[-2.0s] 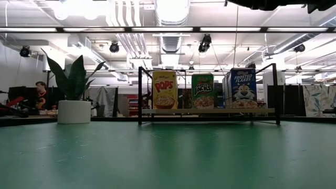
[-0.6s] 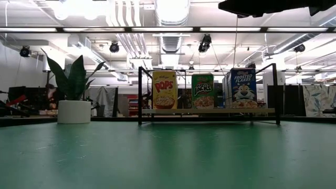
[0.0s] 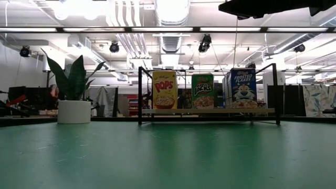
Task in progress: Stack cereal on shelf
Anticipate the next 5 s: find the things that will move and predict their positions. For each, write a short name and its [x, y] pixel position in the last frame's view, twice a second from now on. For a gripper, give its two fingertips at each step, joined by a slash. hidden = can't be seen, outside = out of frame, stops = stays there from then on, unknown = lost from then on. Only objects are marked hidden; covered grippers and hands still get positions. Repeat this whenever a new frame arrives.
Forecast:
green Apple Jacks cereal box: hidden hidden hidden hidden [59, 10] [161, 20] [195, 40] [207, 63] [205, 79] [209, 84] [207, 86]
robot's left gripper: outside outside outside outside outside outside [194, 14]/[194, 12] [202, 48]/[203, 49] [202, 61]/[204, 61] [206, 65]/[208, 66] [204, 67]/[206, 68]
robot's right gripper: [219, 6]/[219, 6] [219, 6]/[219, 7] [219, 8]/[219, 8] [219, 8]/[219, 8] [231, 3]/[231, 3] outside outside outside outside outside outside

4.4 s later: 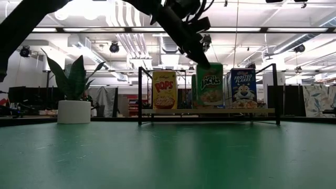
green Apple Jacks cereal box: [209, 84] [207, 86] [205, 88] stops
robot's left gripper: [207, 65]/[208, 66] [205, 67]/[206, 68] [203, 69]/[205, 70] [201, 68]/[203, 69] [196, 59]/[196, 59] [195, 75]/[195, 76] [195, 76]/[195, 76] [192, 78]/[192, 78] [189, 82]/[189, 82] [191, 84]/[191, 84] [191, 79]/[191, 79]

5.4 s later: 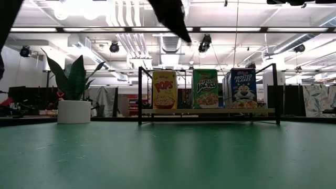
robot's left gripper: [189, 45]/[189, 45] [160, 5]/[160, 5] [123, 2]/[123, 2] [114, 5]/[113, 5] [114, 6]/[113, 6] [113, 9]/[113, 9] [113, 11]/[112, 11] stops
robot's right gripper: outside outside outside outside [205, 20]/[205, 20] [186, 43]/[186, 43] [191, 74]/[191, 74] [193, 73]/[193, 73] [193, 73]/[193, 73] [187, 63]/[187, 63] [190, 67]/[190, 67]

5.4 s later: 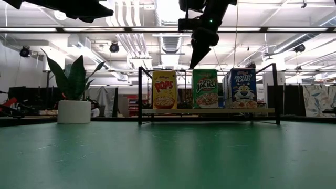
robot's left gripper: [112, 13]/[112, 13] [112, 14]/[112, 14] [112, 14]/[112, 14] [112, 14]/[112, 14] [108, 22]/[108, 22] [96, 17]/[96, 17] [86, 24]/[86, 24] [78, 29]/[78, 29] [81, 38]/[81, 38] [86, 46]/[86, 46] [86, 46]/[86, 46]
robot's right gripper: [191, 68]/[191, 68] [192, 69]/[192, 69] [186, 53]/[186, 53] [194, 28]/[195, 28] [209, 28]/[209, 28] [236, 27]/[236, 27] [255, 30]/[255, 30] [262, 41]/[262, 41] [259, 57]/[259, 57] stops

